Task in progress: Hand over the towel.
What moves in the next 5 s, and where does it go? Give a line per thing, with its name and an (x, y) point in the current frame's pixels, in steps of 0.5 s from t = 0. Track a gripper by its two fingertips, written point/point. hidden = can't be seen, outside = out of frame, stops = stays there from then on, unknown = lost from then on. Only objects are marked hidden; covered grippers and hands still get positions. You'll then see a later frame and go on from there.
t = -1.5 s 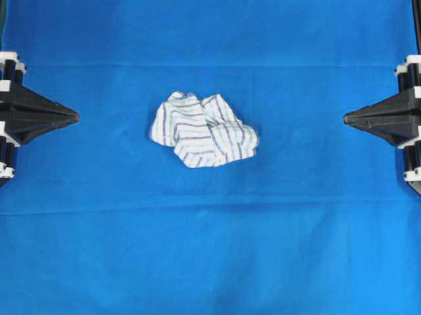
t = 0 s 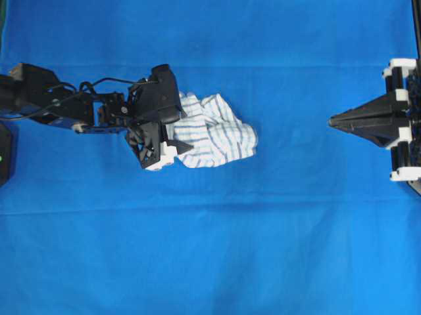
white towel with blue stripes: (203, 131) (210, 128) (218, 120) (228, 95) (229, 90) (222, 89) (189, 83) (193, 87) (199, 85) (258, 83) (237, 102)
robot's left gripper: (185, 111)/(193, 150) (185, 126)/(188, 145) (193, 109)/(194, 117) (195, 81)/(196, 91) (195, 81)/(196, 92) (195, 83)/(196, 94) (195, 84)/(196, 94) (196, 82)/(196, 92) (174, 56)/(178, 114) (117, 50)/(119, 111) (120, 53)/(122, 113)
robot's right gripper: (324, 130)/(323, 115) (322, 131)/(322, 117) (322, 131)/(321, 117) (316, 132)/(315, 118) (295, 118)/(295, 103) (227, 117)/(231, 60) (184, 117)/(188, 63) (187, 108)/(189, 77) (202, 106)/(205, 75) (257, 107)/(260, 75) (230, 121)/(231, 93)

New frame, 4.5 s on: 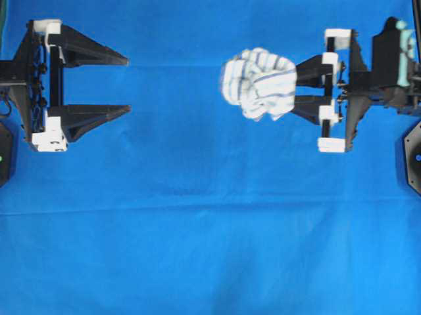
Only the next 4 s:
white towel with blue stripes: (259, 83) (237, 102) (217, 125) (211, 129) (201, 135) stops
robot's left gripper: (117, 50)/(119, 111) (120, 53)/(122, 113) (121, 54)/(123, 113) (122, 54)/(124, 114) (122, 54)/(124, 114) (122, 54)/(124, 114) (108, 49)/(110, 109) (38, 55)/(40, 113) (36, 80)/(38, 131)
robot's right gripper: (258, 107)/(260, 75) (229, 121)/(231, 94) (217, 142)/(218, 119) (218, 141)/(220, 119) (215, 130)/(219, 87) (245, 101)/(251, 48) (255, 101)/(262, 48) (337, 112)/(342, 59) (354, 132)/(357, 85)

